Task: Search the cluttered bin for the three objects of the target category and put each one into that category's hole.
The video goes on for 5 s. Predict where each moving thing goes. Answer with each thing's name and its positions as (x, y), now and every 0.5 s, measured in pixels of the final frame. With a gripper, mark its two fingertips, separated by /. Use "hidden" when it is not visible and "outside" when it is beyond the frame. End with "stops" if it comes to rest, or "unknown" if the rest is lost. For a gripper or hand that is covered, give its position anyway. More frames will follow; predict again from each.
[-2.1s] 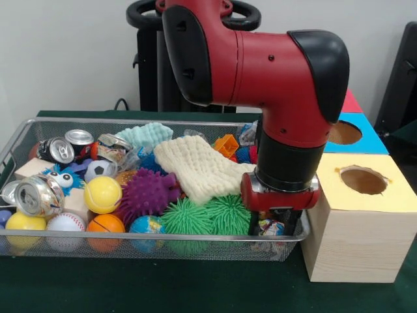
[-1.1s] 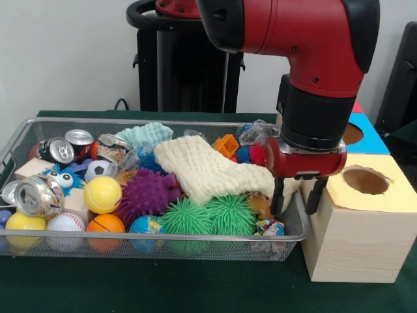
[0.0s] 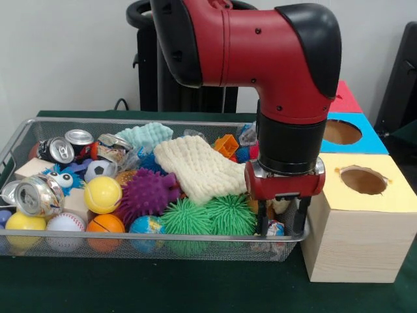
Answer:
gripper: (289, 230)/(263, 233) (291, 225)/(266, 228) (298, 182)/(272, 186) (323, 148)/(297, 151) (317, 138)/(293, 142) (278, 110)/(254, 113) (266, 82)/(243, 84) (285, 75)/(264, 77) (287, 80)/(266, 83) (284, 90)/(265, 94) (283, 97)/(263, 101)

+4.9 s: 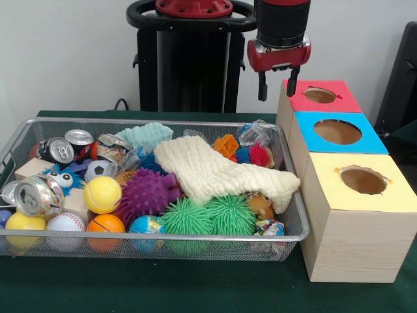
gripper: (284, 95)/(264, 98) (280, 102)/(260, 106) (280, 105)/(261, 109) (282, 108)/(261, 112) (282, 114)/(262, 118) (282, 114)/(261, 118) (278, 134)/(257, 139) (274, 137)/(252, 142) (266, 138)/(244, 142) (255, 140)/(232, 144) (261, 157)/(240, 162)

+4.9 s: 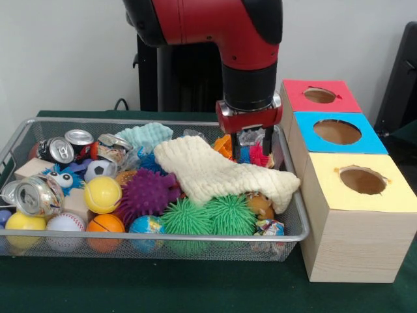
gripper: (259, 152)/(238, 157) (268, 171)/(248, 176) (267, 175)/(246, 180) (255, 167)/(233, 171) (256, 151)/(233, 154) (282, 146)/(260, 149) (289, 150)/(267, 154) (267, 154)/(244, 157) (261, 169)/(240, 172) (267, 171)/(247, 173) (264, 174)/(244, 176)

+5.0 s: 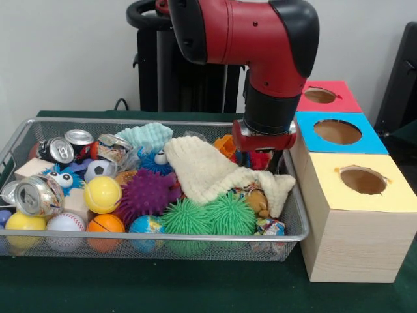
gripper: (263, 174)/(243, 176) (243, 169)/(221, 170) (255, 138)/(232, 138) (286, 128)/(262, 129) (288, 139)/(264, 140) (287, 149)/(262, 150) (292, 159)/(267, 160) (288, 197)/(265, 198) (271, 206)/(247, 207) (259, 210)/(236, 211) (266, 211)/(243, 212)

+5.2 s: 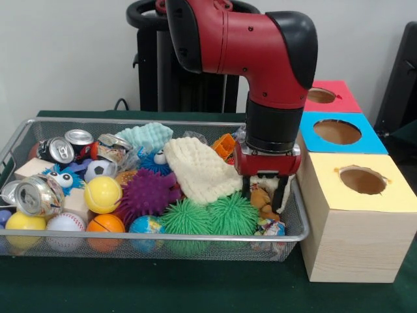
brown plush animal: (263, 205) (264, 197) (261, 193) (267, 175) (288, 133) (308, 96) (294, 87) (250, 104) (230, 102) (230, 96) (235, 94)
green spiky ball: (233, 217) (236, 211) (239, 208) (244, 202) (261, 181) (283, 142) (274, 133) (241, 151) (216, 145) (209, 140) (216, 143)
cream knitted sock: (220, 173) (220, 171) (219, 169) (222, 166) (226, 161) (222, 165) (222, 177) stops
crumpled colourful wrapper: (269, 235) (269, 235) (269, 235) (268, 230) (264, 221) (256, 222) stops
gripper: (268, 207)/(246, 207) (261, 190)/(245, 190) (249, 186)/(247, 186) (253, 174)/(251, 174) (283, 119)/(280, 119) (303, 86)/(300, 86) (290, 77)/(288, 77) (241, 99)/(239, 99) (221, 94)/(219, 94) (223, 85)/(221, 85) (230, 85)/(227, 85)

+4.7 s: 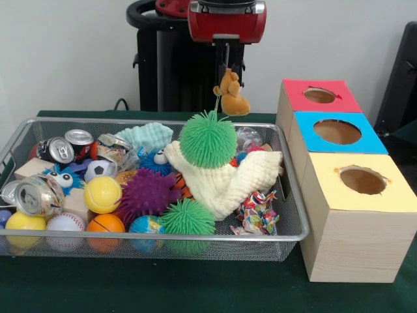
brown plush animal: (232, 95) (238, 94) (249, 94) (257, 94) (254, 94) (237, 95) (248, 202) (232, 234) (222, 237) stops
green spiky ball: (208, 140) (222, 145) (228, 143) (234, 143) (238, 145) (217, 144) (217, 177) (219, 185) stops
gripper: (226, 85)/(223, 85) (232, 85)/(229, 85) (241, 85)/(238, 85) (251, 85)/(249, 85) (250, 85)/(247, 85) (230, 86)/(228, 86) (234, 84)/(206, 84) (234, 83)/(207, 83) (233, 86)/(205, 85) (235, 109)/(208, 109) (248, 132)/(221, 133)

